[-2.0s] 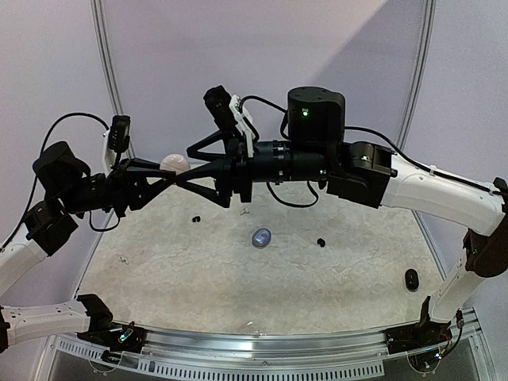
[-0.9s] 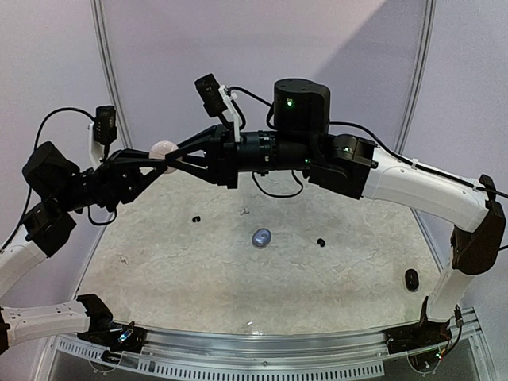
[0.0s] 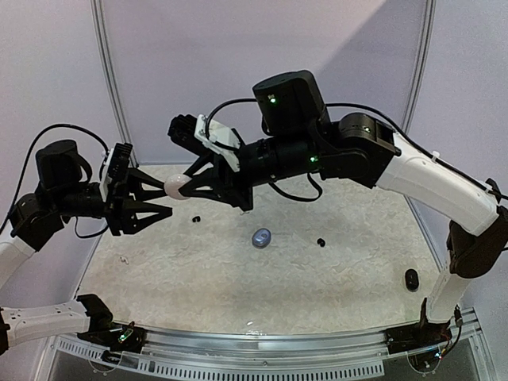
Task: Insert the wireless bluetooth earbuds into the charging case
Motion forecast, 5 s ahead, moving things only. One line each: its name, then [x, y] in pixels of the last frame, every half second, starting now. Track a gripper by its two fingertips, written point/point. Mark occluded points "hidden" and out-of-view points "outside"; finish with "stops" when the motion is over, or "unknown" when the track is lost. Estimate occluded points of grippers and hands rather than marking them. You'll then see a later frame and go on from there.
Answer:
pink charging case: [179, 187] [178, 190] [174, 187] [172, 185] [170, 184] [170, 184] [170, 184] [172, 191] [174, 200] [175, 198] [177, 194]
robot's left gripper: [173, 190]/[171, 211] [177, 192]/[175, 206] [177, 190]/[176, 202] [178, 189]/[176, 202] [176, 188]/[175, 196] [176, 188]/[175, 197] [177, 189]/[176, 197] [178, 197]/[177, 207] [178, 206]/[177, 216] [180, 206]/[179, 214] [178, 200]/[180, 205]
robot's right gripper: [181, 191]/[183, 182] [180, 196]/[181, 187] [176, 192]/[177, 183] [173, 191]/[175, 181] [172, 190]/[174, 180] [171, 188]/[173, 179] [171, 190]/[175, 171] [170, 195]/[175, 177] [172, 188]/[178, 171] [173, 184]/[182, 164] [215, 130]/[233, 126]

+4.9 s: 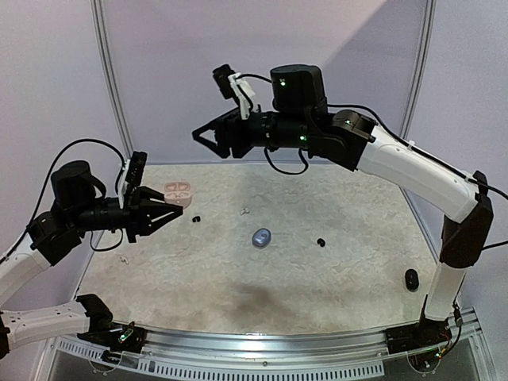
pink charging case: [178, 195] [172, 189] [171, 194] [168, 191] stops
pink earbud: [245, 211] [245, 211] [245, 211] hidden hidden hidden hidden hidden [234, 254] hidden hidden
robot's left gripper: [181, 203]/[181, 209] [174, 197]/[176, 201] [173, 202]/[176, 206] [170, 198]/[173, 203] stops
robot's right gripper: [195, 135]/[211, 126] [231, 178]/[248, 177] [238, 200]/[253, 200] [244, 208]/[253, 208] [244, 213]/[248, 212] [239, 234]/[244, 233] [226, 257]/[234, 254] [221, 250]/[234, 242] [223, 252]/[235, 244] [229, 256]/[233, 252] [230, 256]/[233, 253]

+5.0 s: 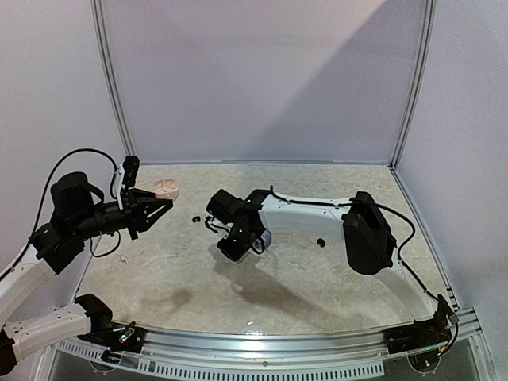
pink charging case: [167, 191] [160, 183] [155, 172] [152, 164] [150, 162] [148, 160] [148, 158] [148, 158] [149, 156] [148, 152] [148, 148]
pink earbud: hidden hidden hidden [163, 130] [153, 144] [147, 153] [150, 156] [151, 158] [152, 156] [152, 149] [152, 143]
robot's left gripper: [168, 198]/[171, 203] [166, 195]/[170, 199] [159, 176]/[162, 182] [158, 170]/[162, 176] [155, 166]/[159, 172] [154, 164]/[158, 170] [154, 164]/[158, 170] [155, 165]/[159, 171] [156, 166]/[159, 171] [155, 163]/[157, 168] [158, 155]/[157, 161]
robot's right gripper: [230, 256]/[233, 253] [228, 243]/[230, 241] [206, 122]/[210, 120] [150, 123]/[153, 122] [143, 136]/[146, 134] [146, 144]/[149, 142] [147, 146]/[150, 144] [152, 149]/[155, 146] [151, 155]/[165, 146] [170, 140]/[181, 126] [165, 157]/[171, 144]

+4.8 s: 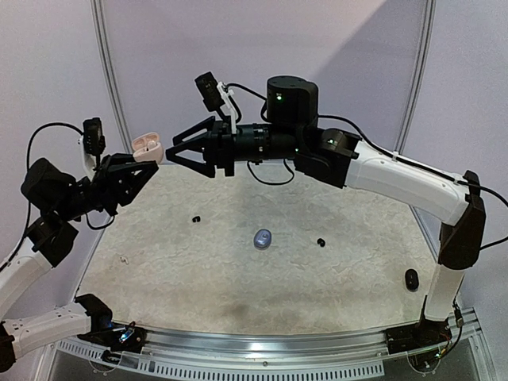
pink charging case: [148, 149] [149, 144] [149, 143] [148, 141] [152, 148] [171, 142] [197, 132] [211, 143] [218, 152] stops
pink earbud: [152, 144] [154, 140] [154, 140] [153, 138] [156, 145] [175, 138] [201, 128] [214, 139] [221, 148] stops
robot's left gripper: [158, 158]/[157, 163] [159, 154]/[158, 159] [159, 153]/[158, 159] [159, 152]/[158, 157] [160, 151]/[160, 161] [163, 169]/[167, 192] [145, 212]/[154, 235] [101, 232]/[115, 236] [110, 250]/[123, 247] [118, 257]/[126, 254] [120, 261]/[126, 259]
robot's right gripper: [167, 157]/[174, 143] [161, 161]/[165, 153] [158, 155]/[161, 150] [156, 154]/[157, 149] [160, 162]/[162, 158] [174, 153]/[177, 150] [203, 139]/[207, 137] [215, 141]/[219, 138] [223, 158]/[227, 155] stops

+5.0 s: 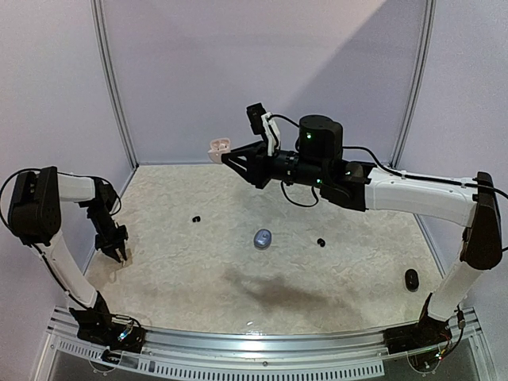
pink charging case: [220, 151] [220, 151] [217, 147] [205, 135] [190, 124] [180, 120] stops
pink earbud: [223, 147] [223, 147] [220, 143] [209, 132] [194, 122] [185, 119] stops
pink earbud: [124, 260] [125, 255] [130, 211] [143, 125] [160, 95] [171, 105] [172, 115] [172, 119] [174, 122] stops
robot's left gripper: [120, 261]/[126, 259] [121, 260]/[125, 258] [131, 222]/[134, 220] [142, 119]/[144, 117] [160, 85]/[160, 86] [168, 93]/[167, 95] [169, 105]/[169, 108] [169, 110]/[169, 112] [172, 112]/[172, 115] stops
robot's right gripper: [225, 157]/[228, 155] [225, 157]/[228, 155] [224, 159]/[227, 156] [213, 145]/[216, 141] [196, 128]/[198, 122] [187, 135]/[189, 128] stops

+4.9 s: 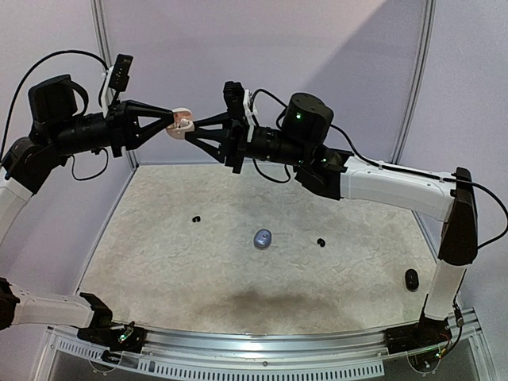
pink charging case: [180, 124] [181, 121] [183, 119] [185, 116] [186, 118] [175, 124] [191, 131] [213, 140] [268, 170] [294, 215] [294, 222]
pink earbud: [184, 122] [186, 120] [187, 117] [189, 113] [192, 116] [180, 121] hidden hidden hidden hidden hidden
robot's left gripper: [171, 114]/[172, 116] [174, 114]/[174, 116] [172, 112]/[174, 117] [165, 108]/[166, 117] [158, 97]/[162, 100] [182, 111]/[185, 114] [177, 111]/[179, 115] [167, 107]/[174, 114] [147, 113]/[165, 121] [144, 127]/[165, 135] [141, 128]/[164, 137]
robot's right gripper: [187, 135]/[190, 128] [188, 132]/[190, 126] [189, 131]/[191, 124] [192, 126]/[195, 120] [194, 130]/[196, 124] [182, 132]/[184, 126] [180, 137]/[182, 131] [193, 135]/[196, 131] [277, 177]/[281, 178] [294, 214]/[298, 217] [295, 219]/[305, 226]

